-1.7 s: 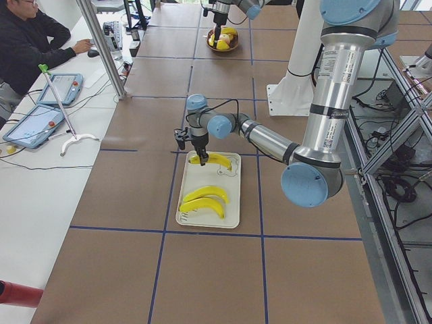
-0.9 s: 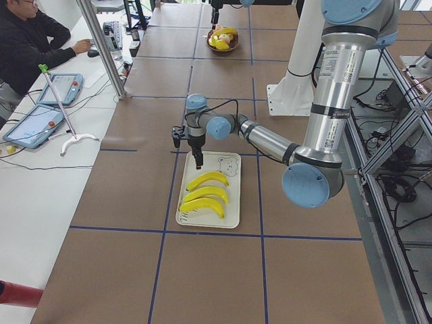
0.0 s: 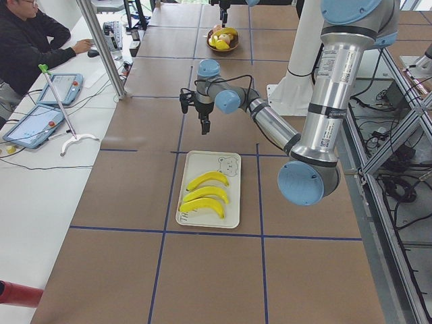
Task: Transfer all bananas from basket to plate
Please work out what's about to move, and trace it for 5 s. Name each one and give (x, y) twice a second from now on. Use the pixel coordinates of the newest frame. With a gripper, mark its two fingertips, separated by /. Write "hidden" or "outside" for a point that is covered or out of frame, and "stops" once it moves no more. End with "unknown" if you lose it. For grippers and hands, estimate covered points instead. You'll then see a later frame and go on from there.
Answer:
yellow banana: (225, 32) (225, 32) (224, 32) (222, 30) (219, 23) (215, 15) (212, 19) (209, 30) (211, 42) (222, 52) (223, 52)
robot's left gripper: (204, 133)/(201, 119) (205, 130)/(201, 115) (206, 126)/(202, 112) (206, 125)/(202, 111) (208, 123)/(204, 109) (209, 119)/(205, 104) (209, 102)/(204, 86) (206, 87)/(199, 71) (206, 77)/(198, 61) (206, 67)/(197, 51) (213, 65)/(205, 49)
robot's right gripper: (225, 30)/(223, 23) (231, 35)/(228, 27) (233, 34)/(230, 27) (231, 33)/(229, 29) (225, 21)/(224, 17) (221, 14)/(220, 12) (212, 14)/(211, 14) (210, 21)/(209, 22) (219, 45)/(219, 47) (227, 55)/(227, 56) (228, 56)/(228, 57)

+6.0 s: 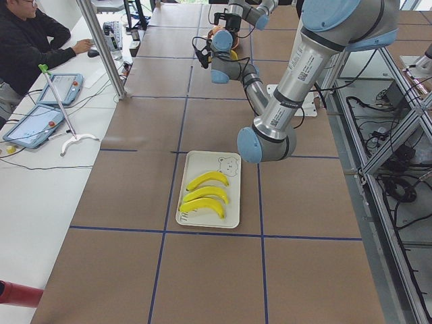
yellow banana: (225, 53) (216, 82) (206, 111) (203, 133) (207, 146) (211, 160) stops
robot's left gripper: (214, 60)/(211, 55) (210, 63)/(207, 58) (199, 99)/(196, 94) (200, 147)/(198, 141) (206, 161)/(204, 156) (208, 162)/(205, 153) (203, 158)/(201, 141) (191, 177)/(193, 158) (193, 219)/(196, 196) (201, 239)/(203, 214) (201, 239)/(203, 214)
robot's right gripper: (229, 55)/(228, 57) (230, 49)/(228, 53) (219, 41)/(220, 43) (211, 38)/(210, 35) (206, 32)/(205, 27) (203, 28)/(202, 23) (201, 20)/(199, 14) (200, 6)/(197, 1) (209, 3)/outside (212, 1)/outside (215, 0)/outside

